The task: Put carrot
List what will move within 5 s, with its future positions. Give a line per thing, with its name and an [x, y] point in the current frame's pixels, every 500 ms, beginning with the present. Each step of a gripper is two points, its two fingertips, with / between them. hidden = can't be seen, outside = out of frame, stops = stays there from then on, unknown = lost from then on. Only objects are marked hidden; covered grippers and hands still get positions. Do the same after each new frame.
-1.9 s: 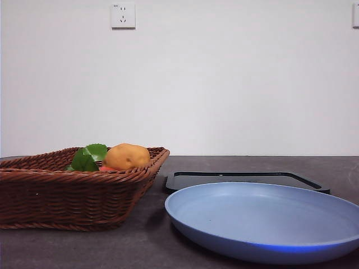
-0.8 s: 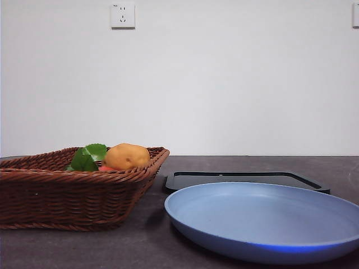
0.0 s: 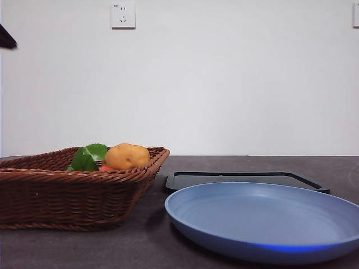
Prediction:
toy carrot with green leaves: [98, 167] [98, 167] [98, 167] [98, 167] [98, 167] [98, 169] [104, 103] [204, 67] [233, 148] [238, 182] [214, 144]
blue plate: [266, 222] [266, 222] [267, 222] [273, 213] [285, 178] [291, 165] [292, 165] [291, 165] [290, 172] [281, 195] [233, 151]
left gripper: [14, 48]/[17, 45] [57, 70]/[62, 65] [55, 72]/[73, 52] [58, 74]/[80, 50] [75, 116]/[105, 105] [83, 167]/[114, 165] [105, 106]/[133, 108] [214, 61]/[242, 60] [237, 124]/[267, 125] [229, 54]/[270, 21] outside
right gripper: outside outside [338, 188]/[358, 212] [342, 204]/[352, 216] outside outside outside outside outside outside [281, 144]/[289, 149]

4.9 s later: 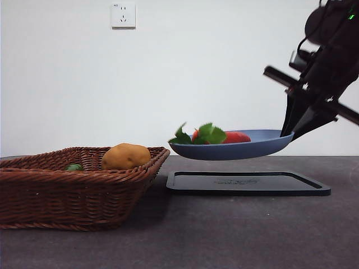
toy carrot with green leaves: [213, 138] [220, 168] stops
blue plate: [232, 145] [236, 175] stops
left gripper: outside outside outside outside [36, 6]/[40, 2] [9, 16]/[12, 12] [5, 21]/[8, 16] outside outside outside outside
right gripper: [282, 137]/[288, 142] [281, 171]/[290, 174] [282, 108]/[295, 113] [275, 44]/[280, 47] outside [332, 25]/[334, 30] [338, 26]/[341, 31] stops

